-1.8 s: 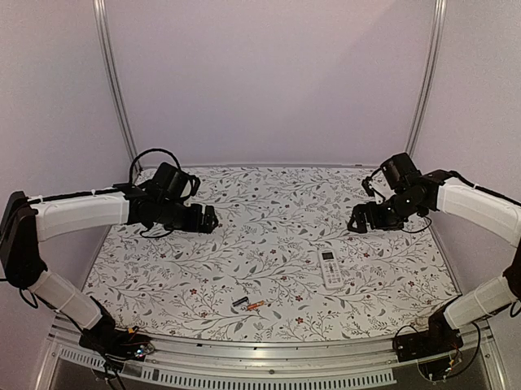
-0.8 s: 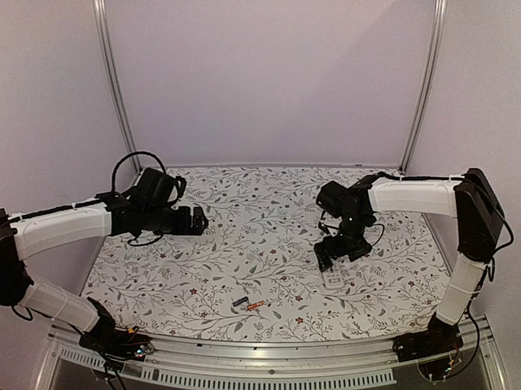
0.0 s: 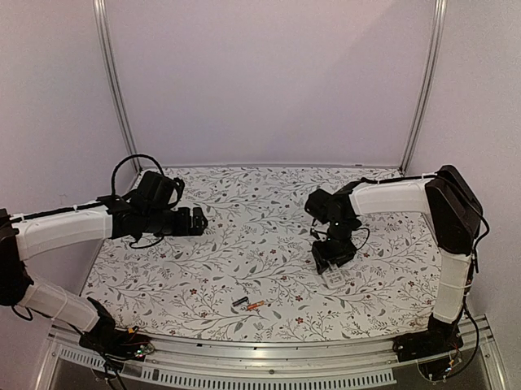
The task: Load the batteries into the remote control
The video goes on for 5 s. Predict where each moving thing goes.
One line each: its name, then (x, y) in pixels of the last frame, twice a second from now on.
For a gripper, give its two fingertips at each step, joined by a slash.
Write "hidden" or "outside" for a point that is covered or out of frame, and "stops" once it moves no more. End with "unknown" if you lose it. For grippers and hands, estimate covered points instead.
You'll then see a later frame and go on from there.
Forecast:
white remote control: (330, 269) (305, 207) (288, 157) (281, 149) (276, 147) (276, 155) (264, 164) (277, 182) (281, 187) (288, 191) (302, 205)
white battery cover: hidden hidden hidden hidden hidden hidden (257, 169) (273, 186) (277, 191) (283, 195) (297, 209)
robot's left gripper: (178, 225)/(207, 224) (191, 198)/(214, 197) (236, 183)/(245, 193) (273, 181)/(278, 193) (285, 176)/(286, 182) (285, 178)/(286, 182) (260, 179)/(272, 186) (269, 199)/(283, 209) (275, 202)/(289, 211) (270, 204)/(289, 217) (237, 181)/(260, 212)
robot's right gripper: (319, 272)/(335, 267) (295, 208)/(309, 207) (280, 151)/(286, 154) (273, 147)/(274, 148) (271, 150)/(270, 150) (271, 153)/(270, 154) (284, 160)/(306, 166) (280, 169)/(302, 175) (281, 171)/(294, 178) (284, 176)/(290, 179) (303, 182)/(307, 185)

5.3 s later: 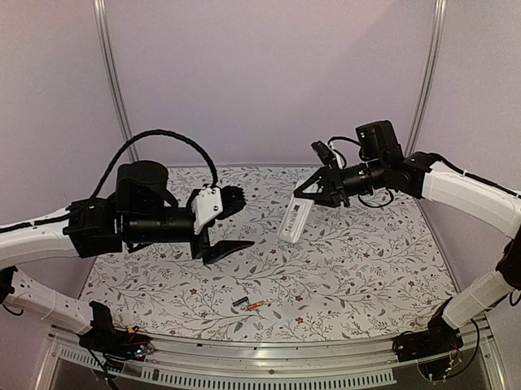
white remote control: (297, 213) (289, 232) (287, 233) (286, 235) (285, 236) (285, 234) (288, 227) (289, 227) (294, 223) (299, 210) (300, 202)
white battery cover: (292, 219) (285, 238) (283, 238) (282, 239) (282, 240) (282, 238) (285, 231) (286, 231) (289, 227) (293, 213) (294, 206)
robot's left gripper: (245, 206)/(253, 244) (271, 234)/(270, 256) (277, 243)/(275, 262) (278, 247)/(275, 263) (280, 246)/(277, 260) (279, 246)/(277, 258) (279, 232)/(279, 243) (278, 232)/(278, 244) (276, 227)/(276, 250) (266, 176)/(284, 198) (277, 205)/(293, 220)
robot's right gripper: (296, 195)/(299, 198) (282, 215)/(285, 218) (279, 218)/(282, 221) (278, 221)/(281, 224) (277, 223)/(281, 225) (277, 222)/(280, 224) (283, 212)/(286, 215) (284, 210)/(287, 214) (291, 209)/(293, 213) (298, 193)/(300, 197) (299, 185)/(301, 189)

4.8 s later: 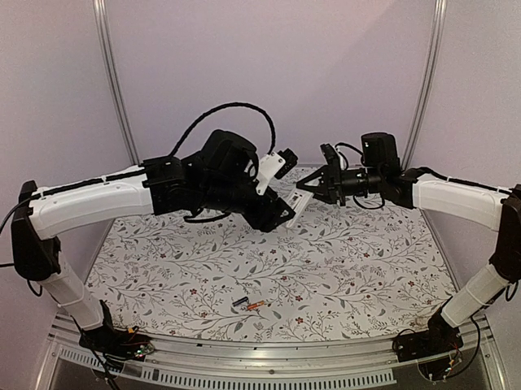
white remote control: (300, 202) (300, 202) (300, 202) (312, 206) (317, 217) (315, 226) (314, 232) (313, 242) (312, 245) (318, 245) (325, 243)
white battery cover: (294, 206) (294, 206) (295, 206) (265, 208) (240, 250) (242, 264) (242, 264) hidden hidden hidden hidden
robot's left gripper: (276, 198)/(293, 215) (277, 204)/(289, 215) (283, 208)/(290, 213) (256, 212)/(262, 215) (228, 252)/(234, 254) (222, 259)/(235, 265) (223, 235)/(241, 244) (228, 286)/(235, 294) (235, 292)/(241, 301) (249, 292)/(254, 302) (253, 298)/(257, 308)
robot's right gripper: (299, 186)/(301, 190) (299, 186)/(301, 191) (299, 186)/(302, 190) (315, 189)/(317, 193) (318, 200)/(320, 204) (315, 211)/(316, 214) (313, 216)/(315, 219) (312, 228)/(314, 231) (311, 229)/(313, 232) (318, 228)/(320, 232) (325, 227)/(327, 231)

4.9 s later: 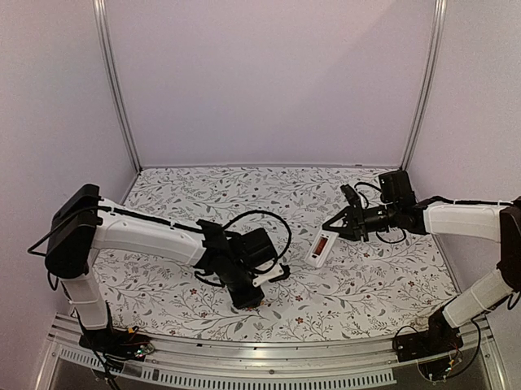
white remote control: (325, 243) (327, 245) (326, 250) (308, 255) (291, 262) (286, 264) (284, 265) (282, 266) (281, 266) stops
orange battery: (255, 305) hidden hidden (280, 269) (278, 271) (275, 270) (275, 270) (275, 269) (273, 268) stops
robot's left gripper: (253, 297)/(258, 307) (255, 306)/(256, 311) (261, 302)/(262, 304) (279, 269)/(281, 270) (276, 271)/(278, 272) (272, 271)/(275, 271) (273, 271)/(275, 272) (273, 270)/(275, 270) (269, 267)/(275, 269) (268, 266)/(276, 269) (267, 262)/(276, 264)
robot's right gripper: (325, 227)/(327, 230) (327, 229)/(329, 233) (326, 234)/(328, 238) (308, 239)/(310, 243) (290, 247)/(293, 251) (286, 247)/(289, 251) (283, 250)/(286, 254) stops

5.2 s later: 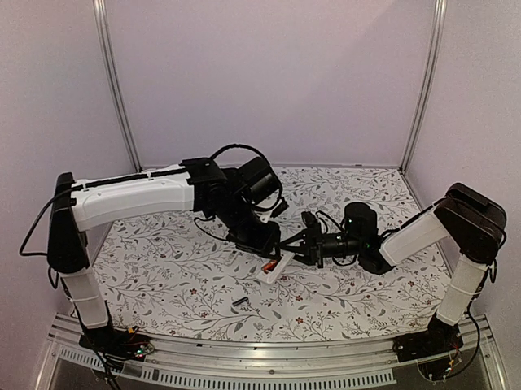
white remote control: (278, 263) (279, 267) (279, 271) (277, 276) (277, 279) (276, 280) (275, 280) (275, 280) (275, 280) (277, 279) (279, 277)
orange battery: (269, 266) (270, 270) (272, 274) (270, 280) (269, 284) (269, 285) (269, 286) (269, 287) (269, 288) (277, 295) (297, 342)
robot's left gripper: (266, 254)/(278, 258) (240, 221)/(253, 238) (257, 266)/(256, 282) (263, 279)/(262, 288) (266, 285)/(264, 294) (268, 285)/(266, 293) (269, 285)/(267, 291) (270, 286)/(270, 290) (268, 286)/(267, 289) (265, 277)/(264, 284) (243, 241)/(250, 264)
robot's right gripper: (280, 247)/(281, 252) (280, 249)/(281, 254) (279, 255)/(280, 260) (276, 259)/(277, 264) (275, 261)/(277, 265) (274, 262)/(276, 266) (274, 262)/(276, 267) (274, 263)/(276, 267) (275, 263)/(277, 267) (275, 261)/(277, 265) (278, 258)/(280, 262)

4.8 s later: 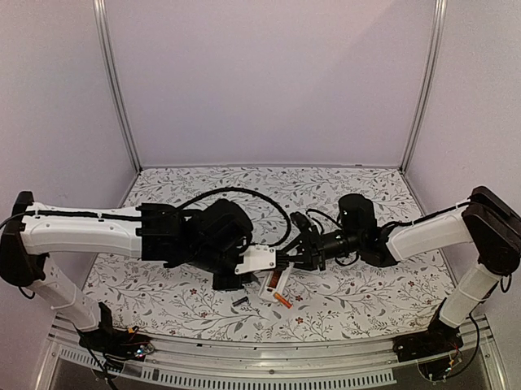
white remote control: (278, 278) (290, 274) (314, 267) (331, 261) (334, 259) stops
orange battery: (282, 300) (301, 354) hidden hidden hidden hidden hidden (246, 277) stops
robot's left gripper: (255, 268)/(255, 279) (241, 251)/(251, 273) (296, 328)/(299, 347) (307, 345)/(310, 361) (303, 342)/(304, 347) (275, 296)/(276, 297) (242, 254)/(244, 254) (243, 273)/(245, 273) (231, 269)/(248, 266) (240, 219)/(256, 248) (245, 240)/(240, 269)
robot's right gripper: (277, 258)/(278, 262) (293, 248)/(295, 252) (324, 237)/(327, 240) (331, 243)/(334, 246) (335, 242)/(338, 245) stops

